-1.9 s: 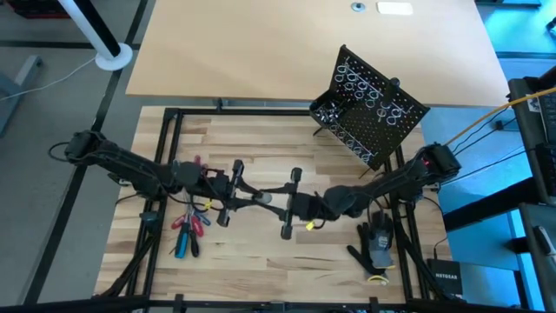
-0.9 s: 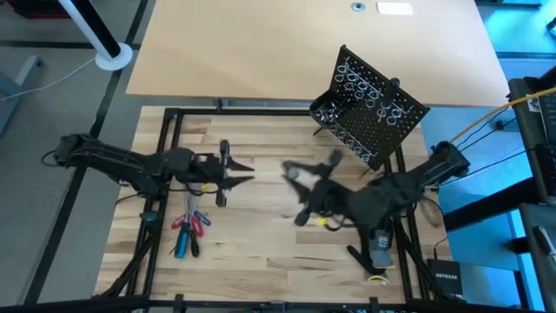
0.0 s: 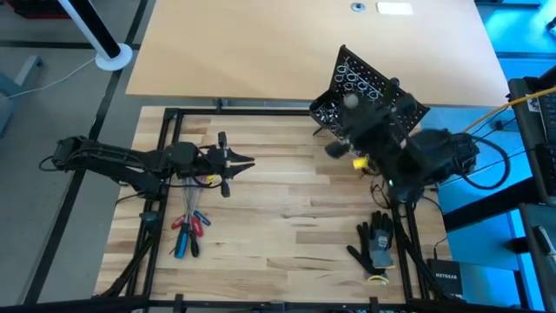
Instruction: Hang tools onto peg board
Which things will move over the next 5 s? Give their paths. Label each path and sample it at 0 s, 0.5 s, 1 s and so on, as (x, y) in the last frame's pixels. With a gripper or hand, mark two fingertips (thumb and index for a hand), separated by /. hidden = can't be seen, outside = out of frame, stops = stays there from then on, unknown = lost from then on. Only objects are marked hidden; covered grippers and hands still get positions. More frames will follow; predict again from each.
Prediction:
gray-handled screwdriver: (350, 102) (361, 71) (376, 61) (373, 70) (356, 90) (328, 117) (302, 145) (281, 172) (267, 189) (266, 189) (268, 177)
robot's left gripper: (254, 161)/(255, 164) (254, 163)/(255, 165) (254, 163)/(254, 166) (254, 164)/(254, 167) (254, 165)/(254, 168) (254, 165)/(254, 167) (255, 170)/(254, 174) (260, 179)/(257, 193) (274, 184)/(271, 197) (273, 188)/(272, 193) (276, 173)/(275, 179)
robot's right gripper: (342, 98)/(353, 90) (355, 64)/(367, 57) (371, 51)/(383, 46) (369, 56)/(381, 51) (361, 69)/(372, 64) (348, 75)/(359, 69) (289, 152)/(293, 142) (264, 188)/(266, 179) (260, 196)/(261, 186) (260, 200)/(262, 185) (303, 213)/(308, 193)

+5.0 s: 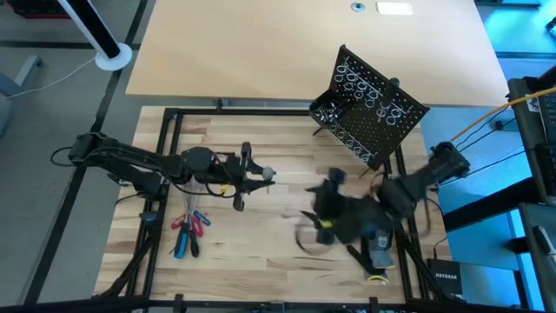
gray-handled screwdriver: (268, 177) (297, 136) (323, 110) (337, 83) (335, 65) (334, 62) (325, 75) (301, 114) (281, 151) (277, 179) (275, 196)
robot's left gripper: (276, 173)/(275, 179) (303, 133)/(304, 139) (332, 107)/(333, 113) (349, 80)/(351, 86) (340, 53)/(342, 60) (341, 53)/(343, 59) (346, 78)/(346, 84) (311, 116)/(310, 122) (286, 153)/(284, 159) (283, 180)/(281, 186) (280, 200)/(277, 205)
robot's right gripper: (303, 213)/(308, 193) (319, 232)/(327, 217) (318, 225)/(326, 212) (318, 218)/(327, 205) (317, 219)/(326, 207) (317, 219)/(326, 207) (317, 219)/(326, 206) (315, 221)/(324, 208) (313, 215)/(323, 203) (297, 198)/(310, 185) (277, 214)/(285, 196)

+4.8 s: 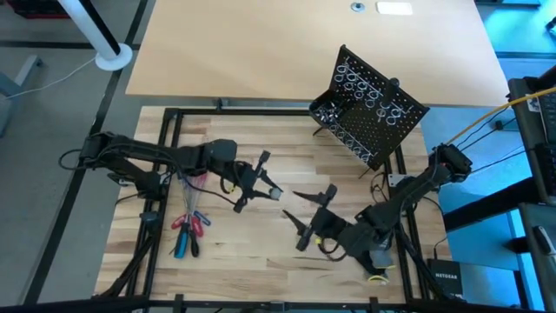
gray-handled screwdriver: (275, 195) (275, 198) (276, 201) (291, 182) (322, 140) (343, 110) (363, 83) (376, 63) (372, 66) stops
robot's left gripper: (281, 193)/(278, 199) (281, 200)/(278, 206) (281, 201)/(278, 207) (283, 193)/(277, 205) (262, 164)/(259, 176) (264, 167)/(262, 179) stops
robot's right gripper: (283, 210)/(293, 193) (266, 213)/(274, 194) (264, 207)/(268, 197) (270, 197)/(275, 188) (309, 138)/(318, 131) (354, 76)/(365, 71) (370, 54)/(382, 51) (370, 56)/(382, 53) (366, 59)/(378, 57) stops

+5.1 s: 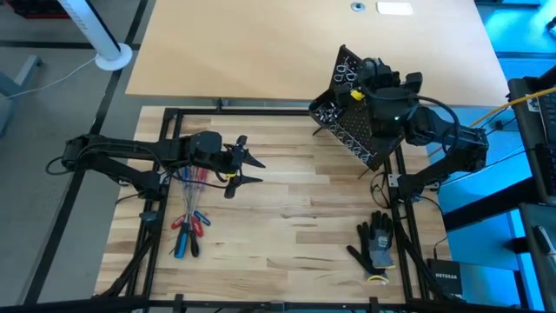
robot's left gripper: (265, 167)/(262, 179) (265, 167)/(263, 179) (265, 168)/(262, 180) (265, 168)/(262, 180) (265, 168)/(262, 180) (265, 168)/(262, 180) (265, 168)/(263, 180) (265, 168)/(263, 180) (264, 169)/(262, 180) (244, 167)/(242, 179) (242, 169)/(238, 181)
robot's right gripper: (367, 61)/(378, 59) (369, 57)/(381, 55) (369, 61)/(380, 59) (368, 59)/(379, 57) (366, 57)/(378, 55) (362, 67)/(374, 65) (364, 60)/(376, 58) (365, 50)/(377, 47) (331, 74)/(342, 66) (301, 190)/(305, 182) (292, 214)/(293, 206)

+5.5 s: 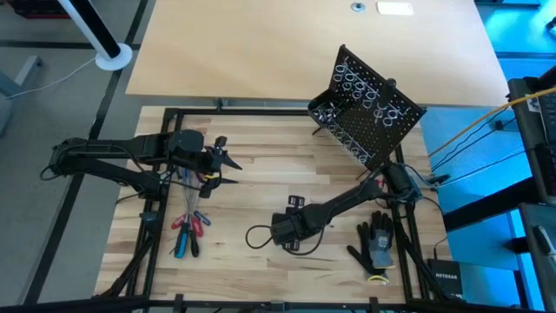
human hand: outside outside outside outside (15, 277)/(24, 283) (43, 214)/(55, 222) (92, 123)/(100, 133) outside outside outside outside
robot's left gripper: (241, 169)/(238, 181) (241, 169)/(238, 181) (242, 163)/(240, 174) (259, 156)/(260, 165) (263, 155)/(264, 164) (274, 151)/(276, 159) (294, 131)/(297, 139) (300, 122)/(303, 129) (294, 123)/(297, 130) (277, 128)/(279, 134) (276, 129)/(279, 136)
robot's right gripper: (286, 225)/(287, 216) (286, 222)/(289, 206) (308, 199)/(318, 185) (334, 189)/(349, 183) (351, 186)/(366, 186) (347, 189)/(362, 187) (340, 186)/(354, 181) (337, 184)/(351, 179) (344, 182)/(359, 179) (346, 179)/(360, 180) (348, 172)/(362, 175)

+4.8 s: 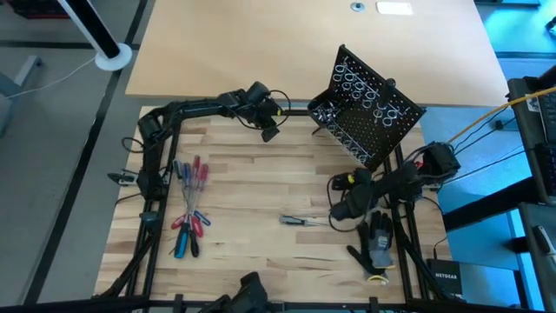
black pegboard: (366, 110) (365, 110) (363, 108) (356, 108) (351, 107) (344, 105) (337, 102) stops
robot's left gripper: (275, 126)/(278, 132) (278, 142)/(280, 149) (282, 156)/(283, 164) (279, 159)/(279, 167) (269, 162)/(270, 170) (260, 166)/(261, 173) (257, 167)/(257, 175) (256, 167)/(256, 175) (256, 168)/(256, 176) (255, 168)/(256, 176) (255, 182)/(253, 192)
robot's right gripper: (347, 175)/(361, 178) (350, 170)/(363, 174) (351, 170)/(362, 173) (350, 169)/(358, 171) (348, 168)/(354, 169) (344, 166)/(350, 166) (342, 160)/(347, 160) (341, 158)/(347, 157) (340, 161)/(351, 159) (336, 180)/(347, 174) (316, 214)/(324, 203)

